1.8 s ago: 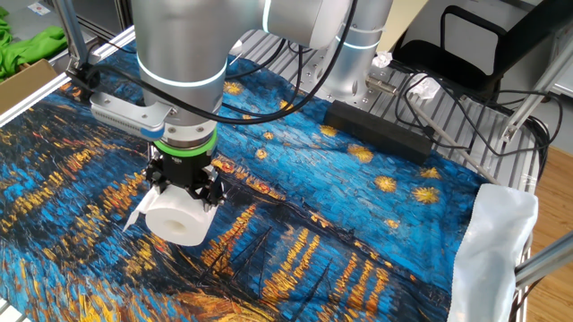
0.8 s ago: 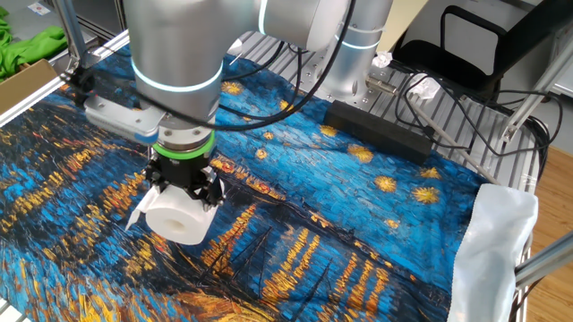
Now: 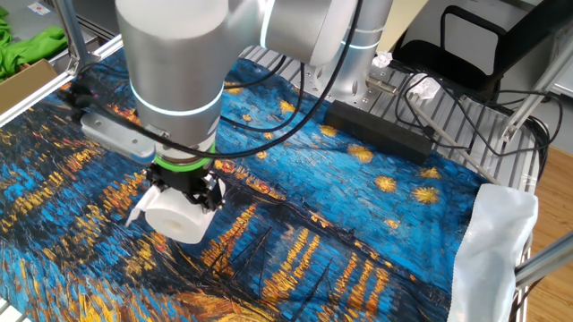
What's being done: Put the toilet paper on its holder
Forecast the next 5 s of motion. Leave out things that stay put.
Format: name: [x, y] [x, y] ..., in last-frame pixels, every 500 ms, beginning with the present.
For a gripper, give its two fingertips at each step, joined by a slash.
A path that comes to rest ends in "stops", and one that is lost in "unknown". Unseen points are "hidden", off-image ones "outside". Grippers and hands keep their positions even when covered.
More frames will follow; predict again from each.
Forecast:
white toilet paper roll: [184, 208] [181, 219] [169, 224] [162, 223] [159, 219] [159, 215] [159, 211] [161, 203] [167, 197] stops
gripper: [204, 208]/[165, 190] [203, 221]/[164, 203] [192, 223]/[151, 208] [183, 224]/[143, 210] [180, 217]/[139, 203] [181, 212]/[141, 199] [182, 208]/[142, 195] [183, 200]/[144, 187] [187, 194]/[149, 181] stops

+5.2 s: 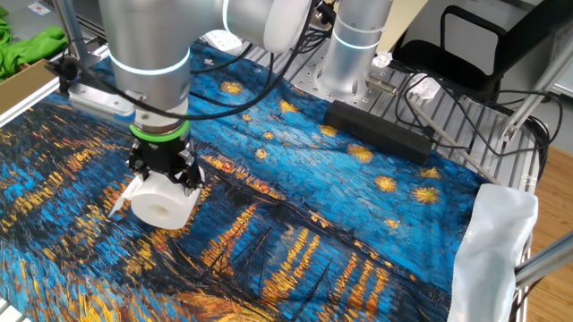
white toilet paper roll: [167, 197] [165, 197] [165, 197] [165, 197] [165, 197] [165, 196] [165, 197] [167, 193] [166, 189] [163, 182] [165, 177]
gripper: [186, 192]/[148, 180] [186, 192]/[148, 180] [186, 194]/[148, 181] [186, 194]/[148, 180] [185, 195]/[148, 179] [186, 194]/[148, 180] [186, 194]/[147, 181] [188, 191]/[150, 178] [184, 186]/[147, 173] [182, 178]/[145, 166] [184, 172]/[147, 160]

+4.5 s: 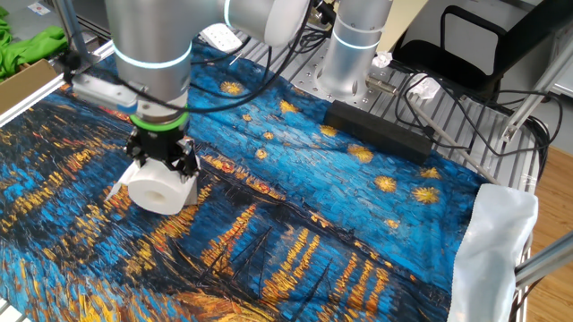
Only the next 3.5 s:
gripper: [182, 178]/[145, 166] [184, 172]/[147, 160] [184, 172]/[149, 159] [186, 173]/[148, 157] [186, 171]/[145, 150] [182, 165]/[149, 143] [193, 155]/[168, 137] [207, 149]/[193, 141]

